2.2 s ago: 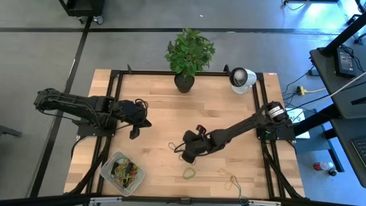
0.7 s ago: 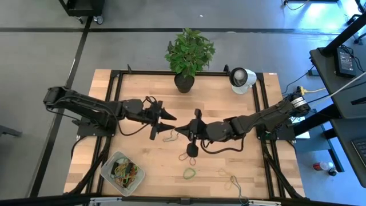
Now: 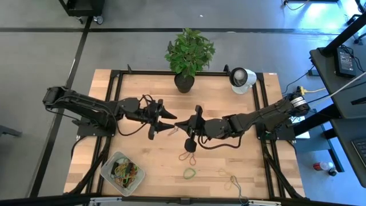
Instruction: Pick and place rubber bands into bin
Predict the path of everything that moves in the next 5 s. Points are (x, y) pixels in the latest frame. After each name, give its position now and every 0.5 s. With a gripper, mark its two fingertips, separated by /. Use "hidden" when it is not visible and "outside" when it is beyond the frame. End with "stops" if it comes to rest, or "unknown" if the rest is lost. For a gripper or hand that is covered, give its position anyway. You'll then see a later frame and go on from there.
grey rubber band: (173, 130) (174, 125) (169, 129) hidden hidden hidden hidden (124, 170) stops
robot's left gripper: (177, 119)/(175, 126) (176, 121)/(175, 128) (174, 125)/(174, 125) (161, 129)/(161, 129) (132, 158)/(132, 158) (121, 173)/(121, 173) (117, 175)/(118, 176) (115, 170)/(120, 174) (117, 148)/(121, 154) (148, 133)/(151, 139) (159, 129)/(161, 135)
robot's right gripper: (175, 124)/(175, 124) (174, 118)/(174, 118) (178, 119)/(178, 117) (213, 128)/(213, 128) (222, 140)/(222, 140) (222, 143)/(222, 142) (223, 146)/(223, 146) (222, 146)/(222, 145) (214, 145)/(214, 145) (209, 153)/(209, 153) (207, 156)/(207, 155)

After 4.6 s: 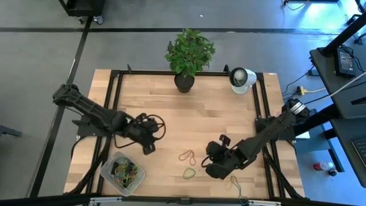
red rubber band: (187, 157) (187, 157) (187, 157) (187, 157) (187, 157) (187, 157) (183, 150) (179, 143) (180, 145) (168, 144) hidden
robot's left gripper: (155, 133)/(157, 139) (160, 130)/(161, 136) (160, 130)/(162, 136) (160, 130)/(162, 136) (161, 131)/(163, 137) (162, 131)/(164, 137) (177, 132)/(178, 140) (179, 135)/(179, 143) (179, 140)/(179, 141) (173, 141)/(173, 141) (145, 145)/(145, 145)
robot's right gripper: (208, 154)/(208, 154) (206, 156)/(207, 155) (204, 155)/(205, 153) (198, 160)/(200, 155) (192, 156)/(194, 152) (195, 153)/(195, 152) (190, 146)/(190, 145) (179, 138)/(179, 138) (179, 138)/(179, 138) (191, 139)/(193, 134) (211, 142)/(211, 142)

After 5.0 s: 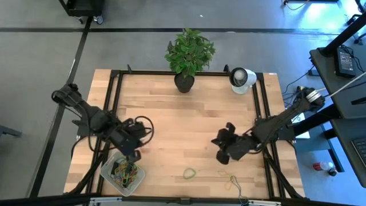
grey rubber band: (239, 190) (239, 190) (239, 190) (239, 190) (239, 190) (239, 190) (239, 190) hidden hidden hidden (219, 154)
robot's left gripper: (145, 145)/(145, 145) (120, 164)/(120, 164) (122, 171)/(122, 171) (122, 170)/(125, 175) (143, 153)/(145, 157) (166, 149)/(166, 149) (178, 143)/(178, 143) (182, 147)/(182, 147) (181, 150)/(181, 150) (182, 148)/(182, 148) (186, 144)/(186, 145)
robot's right gripper: (211, 142)/(211, 142) (214, 142)/(214, 141) (214, 143)/(214, 142) (212, 143)/(212, 143) (216, 144)/(216, 144) (240, 157)/(240, 157) (248, 176)/(249, 176) (239, 186)/(240, 185) (238, 184)/(238, 184) (239, 174)/(239, 174) (234, 158)/(234, 158)

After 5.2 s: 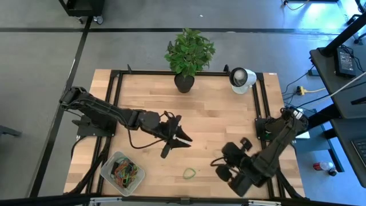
grey rubber band: (219, 154) (195, 148) (190, 146) (190, 146) (190, 146) (195, 141) (200, 135) (205, 129) (193, 131) (192, 134) (187, 135)
robot's left gripper: (192, 141)/(190, 146) (193, 141)/(190, 150) (181, 133)/(180, 141) (161, 128)/(161, 134) (156, 132)/(155, 138) (159, 122)/(159, 128) (170, 126)/(171, 131) (184, 127)/(185, 133) (196, 125)/(197, 135) (196, 127)/(197, 136) (195, 132)/(195, 132)
robot's right gripper: (224, 153)/(224, 153) (193, 145)/(193, 145) (202, 141)/(203, 139) (199, 156)/(201, 153) (195, 150)/(197, 142) (196, 151)/(196, 149) (205, 139)/(205, 139) (209, 130)/(209, 130) (195, 129)/(195, 129) stops

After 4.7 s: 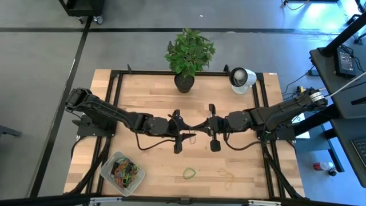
grey rubber band: (192, 136) (184, 134) (178, 133) hidden hidden hidden (124, 171) stops
robot's left gripper: (195, 129)/(196, 135) (193, 132)/(193, 132) (172, 136)/(172, 136) (130, 171)/(130, 171) (120, 164)/(120, 164) (119, 169)/(120, 172) (120, 148)/(122, 154) (149, 141)/(150, 147) (178, 146)/(177, 153) (189, 159)/(188, 164) (190, 165)/(189, 170)
robot's right gripper: (193, 129)/(193, 129) (194, 130)/(194, 129) (199, 133)/(200, 129) (201, 132)/(201, 130) (199, 127)/(200, 125) (194, 136)/(194, 136) (196, 150)/(196, 150) (213, 162)/(213, 162) (232, 161)/(232, 161) (238, 154)/(238, 153) (238, 154)/(238, 154)

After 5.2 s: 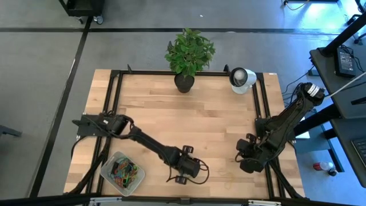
robot's left gripper: (188, 166)/(187, 170) (171, 154)/(171, 154) (133, 156)/(133, 156) (122, 170)/(122, 171) (121, 162)/(124, 168) (123, 159)/(125, 166) (129, 153)/(131, 160) (144, 141)/(146, 147) (158, 140)/(160, 147) (166, 140)/(167, 147) (176, 142)/(177, 150)
robot's right gripper: (238, 155)/(238, 155) (238, 156)/(238, 156) (234, 157)/(234, 157) (229, 163)/(230, 163) (230, 169)/(231, 168) (224, 174)/(225, 172) (223, 167)/(223, 167) (223, 168)/(223, 167) (224, 171)/(225, 167) (220, 168)/(220, 168) (210, 160)/(210, 160)

